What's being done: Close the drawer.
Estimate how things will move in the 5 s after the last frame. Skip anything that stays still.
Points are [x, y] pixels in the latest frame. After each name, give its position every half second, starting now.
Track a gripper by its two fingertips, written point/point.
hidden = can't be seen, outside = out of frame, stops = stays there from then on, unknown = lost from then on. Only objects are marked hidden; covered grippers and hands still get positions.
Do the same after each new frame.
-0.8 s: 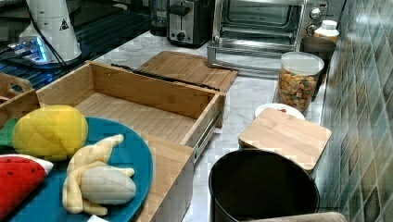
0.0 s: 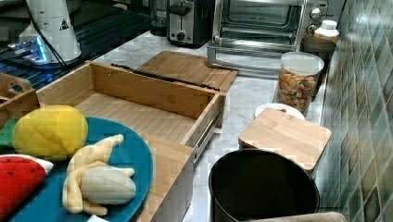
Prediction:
wooden drawer with black handle: [136, 109] [136, 109] [136, 109] [136, 109] [136, 109] [136, 109] [133, 112] [116, 130] [99, 149] [82, 167] [79, 171]
black robot gripper: outside outside [181, 58]/[184, 56] [178, 63]/[182, 62] [175, 73]/[178, 71] [171, 83]/[174, 81] [165, 88]/[168, 86] [150, 101]/[153, 99] [135, 114]/[139, 112] [120, 127]/[124, 125] [116, 130]/[120, 128]

